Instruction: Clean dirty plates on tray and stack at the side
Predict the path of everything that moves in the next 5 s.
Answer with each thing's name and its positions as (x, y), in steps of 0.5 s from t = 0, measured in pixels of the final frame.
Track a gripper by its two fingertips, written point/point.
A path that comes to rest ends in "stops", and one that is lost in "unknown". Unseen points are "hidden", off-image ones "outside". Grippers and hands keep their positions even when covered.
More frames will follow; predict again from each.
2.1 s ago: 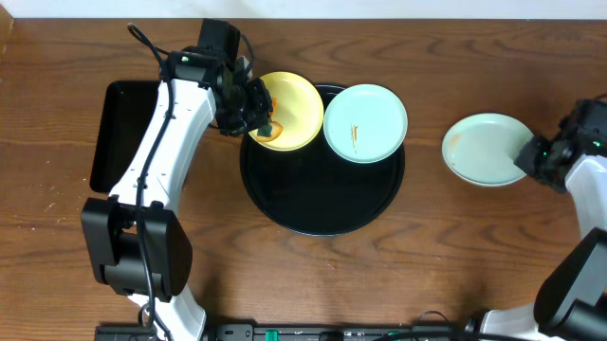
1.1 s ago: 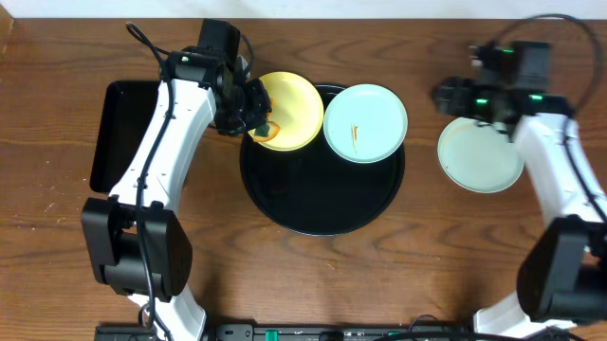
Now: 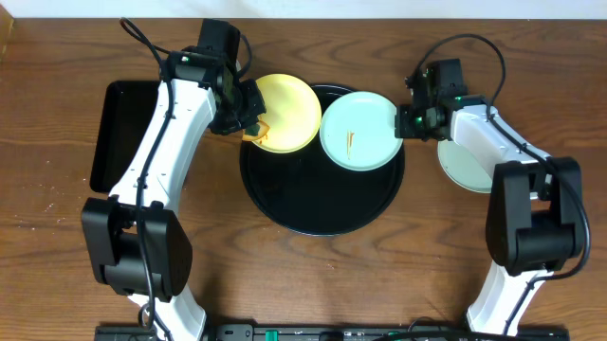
light mint-blue plate: (361, 131) (369, 150) (346, 171) (326, 184) (323, 181) stops
orange and green sponge: (254, 121) (254, 121) (271, 129) (287, 141) (299, 164) (311, 180) (304, 192) (330, 182) (322, 188) (314, 189) (305, 185)
robot's left gripper: (250, 119)/(252, 118) (250, 119)/(252, 118) (270, 124)/(271, 123) (286, 135)/(288, 135) (297, 164)/(298, 163) (310, 182)/(311, 182) (301, 189)/(303, 188) (324, 178)/(326, 177) (294, 190)/(295, 189) (319, 184)/(320, 184) (296, 176)/(298, 175)
robot's right gripper: (399, 126)/(399, 126) (409, 143)/(409, 143) (374, 170)/(374, 170) (360, 173)/(368, 173) (360, 176)/(360, 176) stops

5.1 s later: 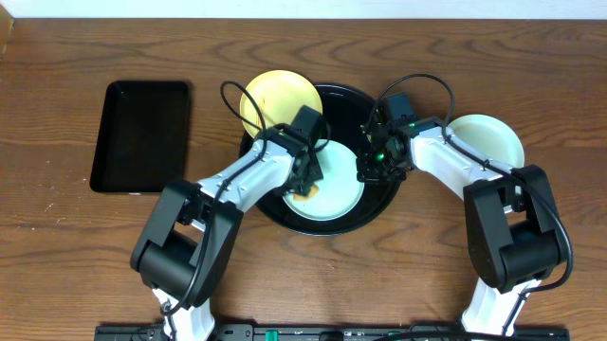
light mint-blue plate: (322, 181) (322, 181) (322, 181) (322, 181) (322, 181) (322, 181) (322, 180) (322, 180) (322, 180) (339, 155) (358, 142)
orange and green sponge: (303, 185) (306, 183) (313, 184) (326, 190) (327, 194) (323, 193) (315, 179) (307, 165) (295, 104) (267, 108) (257, 109)
robot's left gripper: (300, 183)/(301, 182) (315, 179)/(317, 178) (304, 188)/(306, 187) (327, 185)/(329, 185) (327, 190)/(329, 190) (319, 201)/(320, 202) (299, 173)/(300, 174) (302, 152)/(304, 153) (291, 112)/(293, 113) (267, 118)/(269, 118) (252, 114)/(254, 114)
robot's right gripper: (359, 178)/(359, 178) (359, 178)/(359, 178) (360, 177)/(360, 177) (360, 177)/(360, 177) (360, 177)/(360, 177) (359, 177)/(359, 177) (359, 177)/(359, 177) (360, 175)/(360, 175) (360, 174)/(360, 174) (380, 149)/(380, 149) (402, 137)/(402, 137)

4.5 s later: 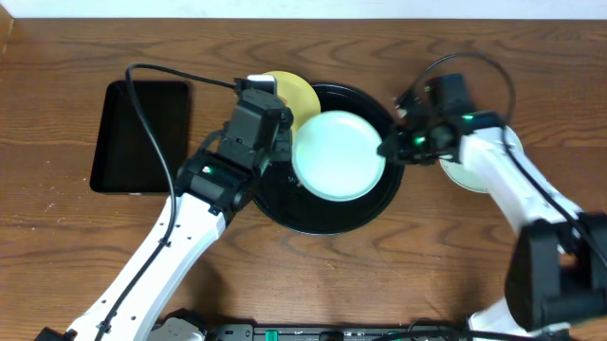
light mint-blue plate: (339, 155) (358, 142) (402, 123) (477, 130) (483, 148) stops
yellow plate: (280, 111) (280, 111) (280, 111) (280, 111) (280, 111) (280, 111) (280, 111) (280, 111) (283, 127) (305, 145) (318, 148)
orange and green sponge: (267, 108) (257, 109) (256, 109) (256, 109) (256, 109) (251, 119) (246, 134) (245, 155) (247, 152) (251, 147) (263, 151)
robot's left gripper: (267, 118)/(269, 118) (252, 114)/(254, 114) (255, 115)/(257, 115) (255, 115)/(257, 115) (255, 115)/(257, 115) (256, 117)/(258, 117) (239, 144)/(241, 143) (243, 154)/(244, 154) (244, 152)/(246, 152) (247, 138)/(248, 137) (258, 147)/(260, 147)
robot's right gripper: (380, 149)/(380, 149) (402, 137)/(402, 137) (445, 118)/(445, 118) (533, 141)/(533, 141) (525, 159)/(543, 169) (466, 99)/(497, 112) (329, 84)/(355, 85) (306, 103)/(323, 102) (315, 125)/(315, 125) (356, 142)/(356, 142) (352, 148)/(359, 148)

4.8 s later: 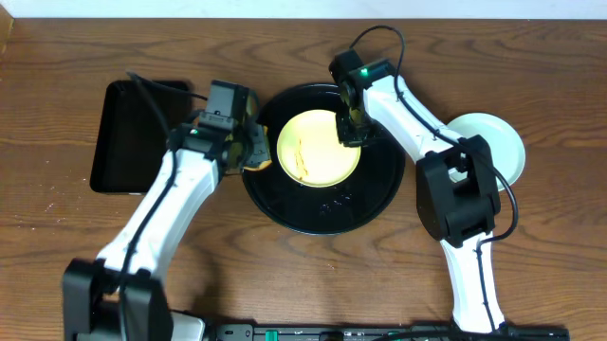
orange and green sponge: (255, 150) (274, 153) (293, 157) (301, 158) (310, 162) (290, 147) (320, 157) (290, 145) (304, 144) (299, 137) (296, 133)
robot's left gripper: (254, 147)/(256, 147) (261, 140)/(262, 139) (293, 146)/(295, 145) (298, 155)/(299, 155) (312, 156)/(313, 155) (280, 143)/(282, 142) (318, 155)/(320, 155) (281, 143)/(284, 142) (323, 157)/(324, 157) (281, 150)/(283, 150) (298, 138)/(300, 138)

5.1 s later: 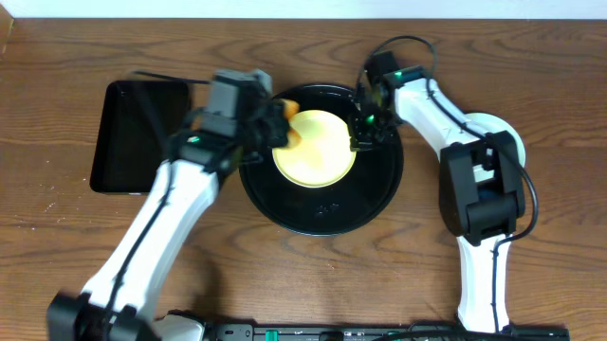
orange and green sponge: (285, 124) (271, 122) (263, 121) stops
robot's left gripper: (284, 124)/(286, 123) (258, 120)/(260, 119) stops
robot's right gripper: (353, 149)/(353, 149) (404, 109)/(404, 109) (335, 127)/(350, 126) (331, 139)/(351, 136) (341, 127)/(363, 123) (346, 145)/(358, 143) (347, 148)/(355, 146) (352, 146)/(352, 146) (353, 142)/(353, 142) (341, 136)/(356, 134) (348, 149)/(351, 148)

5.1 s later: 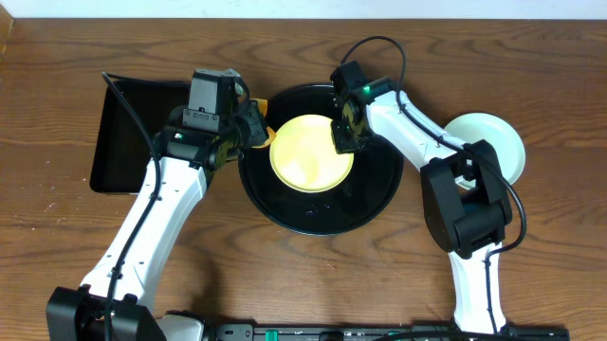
yellow plate: (311, 153) (324, 146) (343, 134) (378, 123) (418, 120) (408, 123) (388, 126) (381, 128) (381, 129) (380, 132) (378, 134)
robot's right gripper: (349, 148)/(349, 148) (359, 148)/(359, 148) (374, 131)/(374, 131) (417, 111)/(417, 111) (469, 121)/(469, 121) (444, 116)/(444, 116) (424, 115)/(424, 115) (410, 112)/(410, 112) (407, 106)/(407, 106) (401, 104)/(401, 104) (395, 111)/(395, 111)

